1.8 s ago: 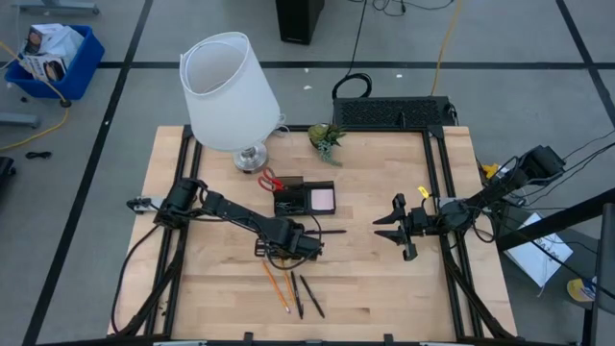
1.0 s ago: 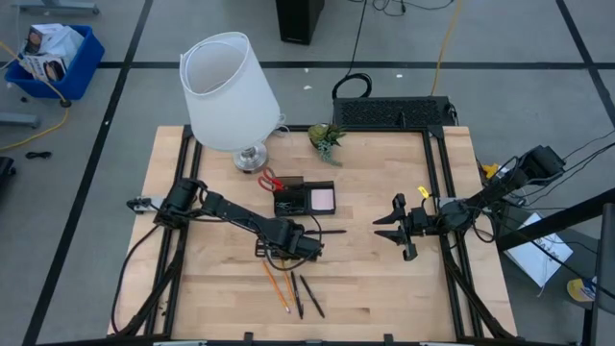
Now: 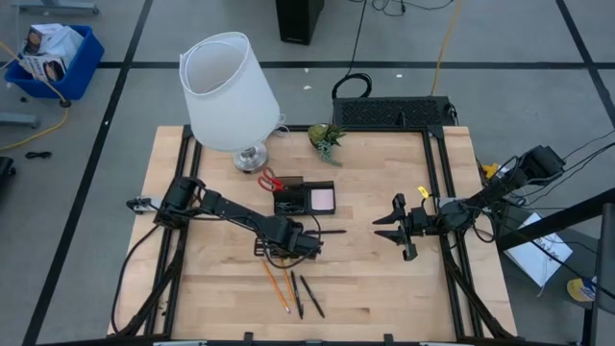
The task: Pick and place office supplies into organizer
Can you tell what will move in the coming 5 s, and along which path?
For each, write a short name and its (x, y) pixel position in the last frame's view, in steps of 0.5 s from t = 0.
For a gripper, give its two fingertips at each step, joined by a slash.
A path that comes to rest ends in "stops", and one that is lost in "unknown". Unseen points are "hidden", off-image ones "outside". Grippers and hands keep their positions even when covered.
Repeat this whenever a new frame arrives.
small yellowish eraser: (286, 258) (285, 246) (286, 222) (288, 210) (290, 206) hidden (290, 206) stops
robot's left gripper: (284, 252)/(290, 253) (282, 240)/(288, 240) (285, 215)/(291, 216) (286, 201)/(291, 202) (286, 201)/(294, 204) (287, 223)/(296, 227) (291, 254)/(301, 254) (278, 258)/(288, 253) (275, 258)/(285, 254) (278, 262)/(288, 258) (276, 257)/(286, 254)

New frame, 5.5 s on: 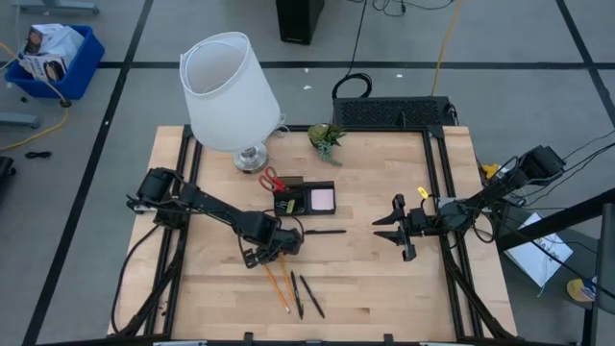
robot's left gripper: (276, 257)/(286, 252) (272, 257)/(282, 253) (269, 256)/(279, 252) (272, 255)/(279, 252) (275, 253)/(278, 252) (275, 253)/(278, 252) (276, 253)/(278, 252) (279, 244)/(281, 243) (286, 225)/(288, 225) (293, 197)/(295, 197) (293, 180)/(296, 181)

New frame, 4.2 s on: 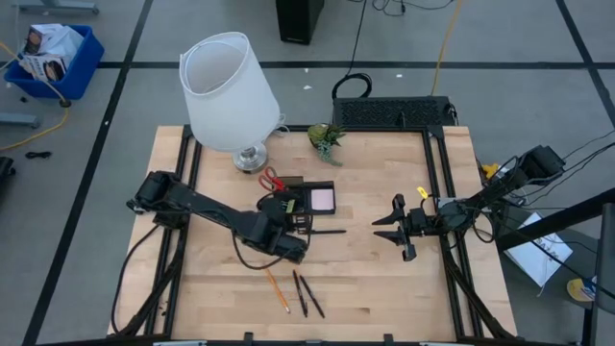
robot's left gripper: (287, 215)/(289, 215) (294, 189)/(296, 190) (292, 174)/(295, 175) (286, 161)/(289, 162) (282, 155)/(285, 155) (283, 155)/(285, 156) (281, 155)/(288, 157) (284, 209)/(291, 211) (281, 259)/(288, 256) (272, 272)/(278, 267) (275, 278)/(280, 274)

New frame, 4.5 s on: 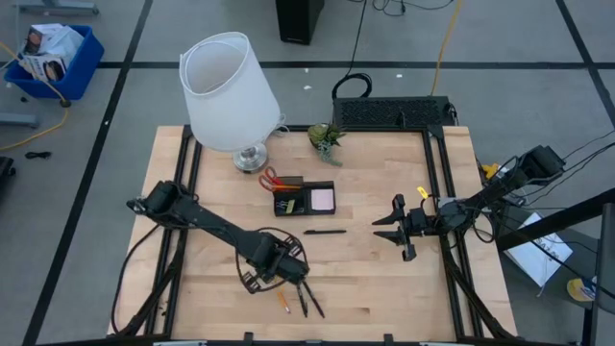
robot's left gripper: (272, 272)/(278, 267) (275, 278)/(280, 274) (279, 298)/(285, 293) (272, 297)/(278, 293) (268, 275)/(274, 271) (257, 270)/(263, 265) (261, 265)/(267, 260) (265, 266)/(270, 262) stops

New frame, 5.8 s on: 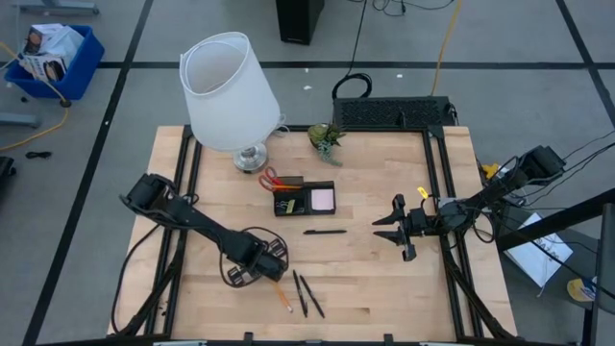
robot's left gripper: (265, 268)/(266, 267) (268, 264)/(268, 264) (270, 265)/(272, 264) (266, 271)/(272, 267) (269, 270)/(270, 269) (267, 271)/(268, 270) (270, 269)/(271, 268) (274, 291)/(276, 291) (275, 302)/(277, 304) (293, 287)/(293, 290) (285, 282)/(283, 284)

